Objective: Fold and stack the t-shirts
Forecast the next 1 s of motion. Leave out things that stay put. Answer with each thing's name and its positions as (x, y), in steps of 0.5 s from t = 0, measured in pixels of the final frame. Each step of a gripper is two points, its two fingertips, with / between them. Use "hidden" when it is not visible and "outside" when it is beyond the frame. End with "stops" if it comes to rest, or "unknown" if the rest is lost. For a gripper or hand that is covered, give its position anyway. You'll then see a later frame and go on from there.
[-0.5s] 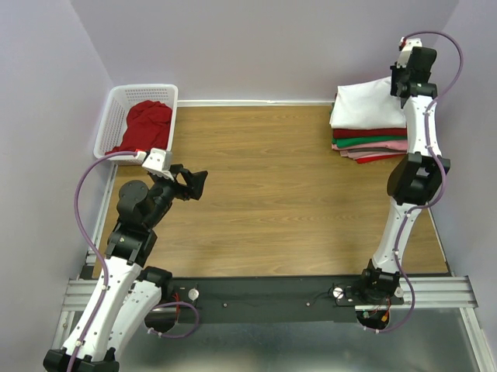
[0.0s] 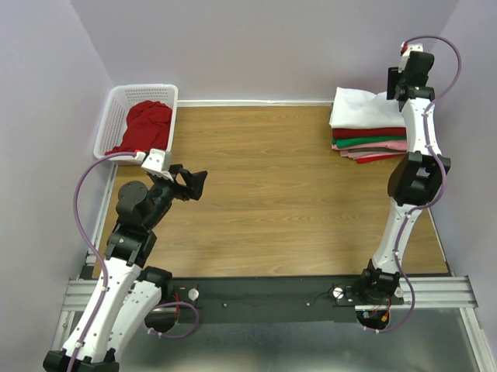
robot's left gripper: (183, 164)/(206, 171) (180, 164)/(205, 171) (170, 154)/(197, 157)
robot's right gripper: (394, 93)/(412, 92) (362, 100)/(387, 93) (367, 129)/(395, 129)

